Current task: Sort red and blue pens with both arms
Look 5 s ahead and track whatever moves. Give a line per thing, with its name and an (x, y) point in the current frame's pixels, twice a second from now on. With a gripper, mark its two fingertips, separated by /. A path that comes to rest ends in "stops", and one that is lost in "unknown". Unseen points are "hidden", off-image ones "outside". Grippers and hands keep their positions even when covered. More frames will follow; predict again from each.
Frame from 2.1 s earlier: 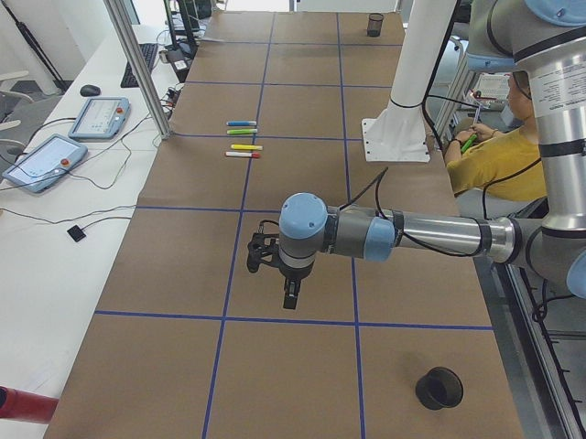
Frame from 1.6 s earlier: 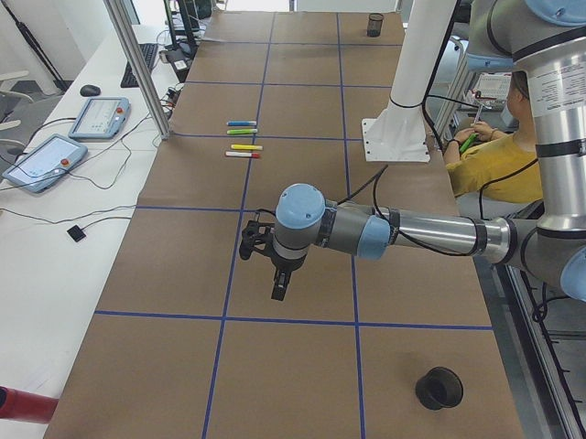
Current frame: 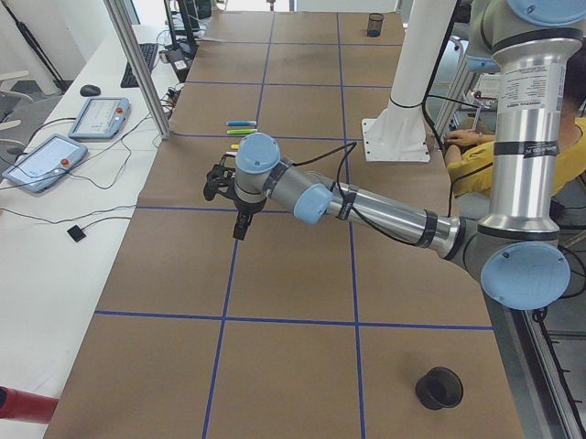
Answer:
robot's left gripper: (241, 235)/(251, 207) (237, 210)/(245, 185) (242, 187)/(246, 164) (246, 170)/(247, 151) (253, 163)/(253, 147) (254, 159)/(255, 146) (253, 159)/(255, 151) stops
robot's right gripper: (273, 14)/(269, 7) (266, 26)/(264, 18) (264, 42)/(263, 35) (265, 57)/(265, 48) (268, 69)/(269, 59) stops

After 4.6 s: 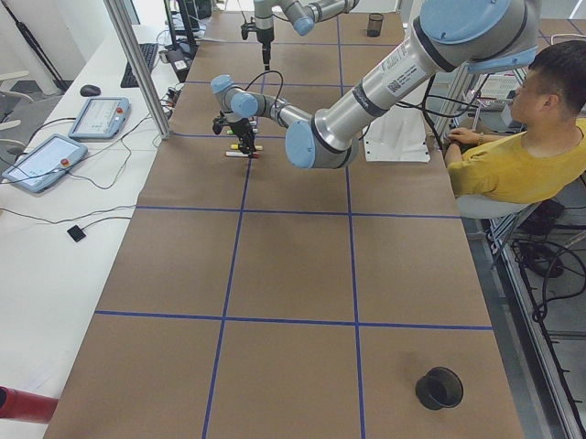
white marker with red cap: (243, 155) (243, 155) (243, 155) (243, 155) (243, 155) (243, 153) (243, 149) (255, 158) (283, 185) (311, 211) (346, 246)
robot's left gripper: (253, 159)/(255, 153) (253, 158)/(255, 152) (256, 158)/(258, 152) (258, 158)/(259, 154) (258, 158)/(259, 154) (258, 156)/(258, 154) (257, 150)/(258, 147) (263, 155)/(264, 152) (282, 170)/(285, 167) (322, 209)/(324, 205) (368, 261)/(372, 256)

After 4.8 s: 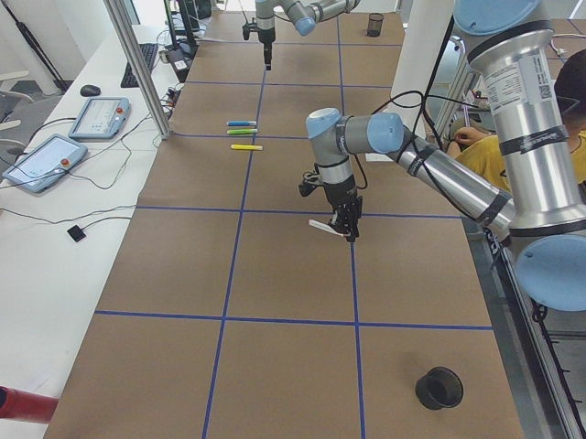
white marker with red cap: (330, 229) (379, 282) (409, 321) (435, 355) (452, 368) (468, 381) (476, 387) (477, 387) (476, 387) (476, 387) (460, 392)
robot's left gripper: (352, 242)/(355, 238) (407, 295)/(410, 290) (450, 333)/(452, 328) (468, 364)/(469, 357) (481, 375)/(482, 368) (498, 382)/(499, 375) (513, 402)/(513, 393) (510, 395)/(510, 387) (508, 394)/(508, 386) (508, 395)/(508, 386) (504, 402)/(505, 379)
robot's right gripper: (269, 73)/(270, 63) (270, 73)/(270, 63) (271, 74)/(271, 64) (272, 75)/(272, 65) (274, 76)/(274, 66) (277, 77)/(276, 67) stops

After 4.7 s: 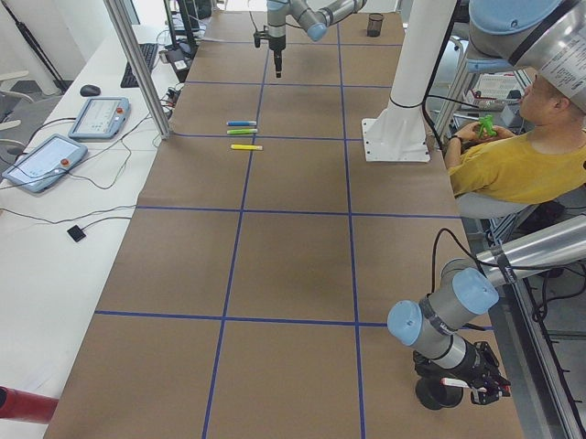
white marker with red cap: (475, 387) (450, 395) stops
robot's left gripper: (507, 395)/(507, 387) (501, 407)/(502, 372) (485, 405)/(489, 366) (449, 374)/(455, 337) (408, 340)/(411, 305) (352, 330)/(361, 297) (310, 324)/(314, 291) (291, 312)/(292, 279) (291, 312)/(292, 280) (292, 314)/(294, 282) (293, 317)/(294, 284)
robot's right gripper: (279, 80)/(278, 71) (279, 80)/(278, 71) (279, 80)/(278, 71) (279, 80)/(278, 71) (278, 81)/(277, 71) (277, 82)/(277, 72) (277, 82)/(276, 72) (275, 87)/(275, 78) (261, 102)/(264, 91) (246, 113)/(252, 101) (243, 123)/(248, 111)

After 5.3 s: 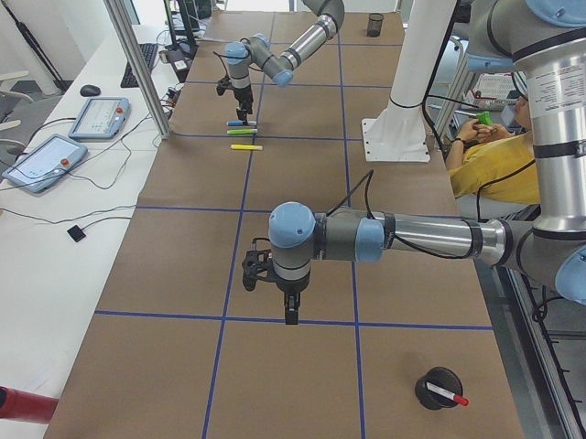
blue marker: (242, 123) (242, 123) (242, 123) (242, 123) (242, 123) (242, 123) (240, 119) (240, 112) (249, 94) (258, 77) (276, 59)
robot's right gripper: (245, 126)/(250, 116) (249, 127)/(252, 119) (251, 127)/(254, 121) (253, 128)/(255, 122) (254, 128)/(256, 123) (255, 128)/(256, 123) (255, 127)/(256, 124) (254, 118)/(254, 115) (260, 97)/(260, 95) (270, 80)/(269, 78) (288, 61)/(288, 59)

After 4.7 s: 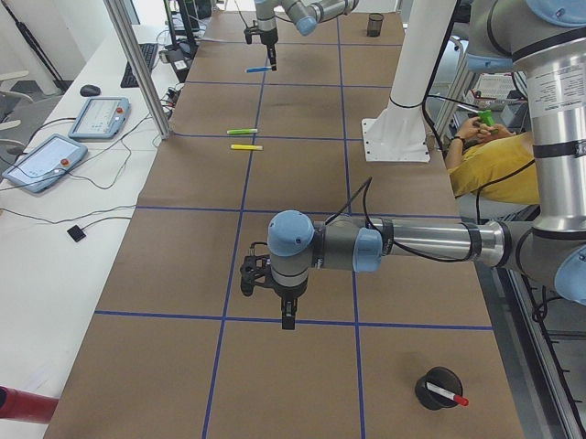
blue marker: (261, 69) (285, 53) (312, 36) (339, 20) (358, 9) (369, 3) (373, 3) (375, 5) (377, 6) (377, 6) (376, 17)
robot's right gripper: (275, 73)/(275, 71) (298, 54)/(297, 52) (324, 36)/(322, 34) (351, 16)/(349, 15) outside outside outside outside stops

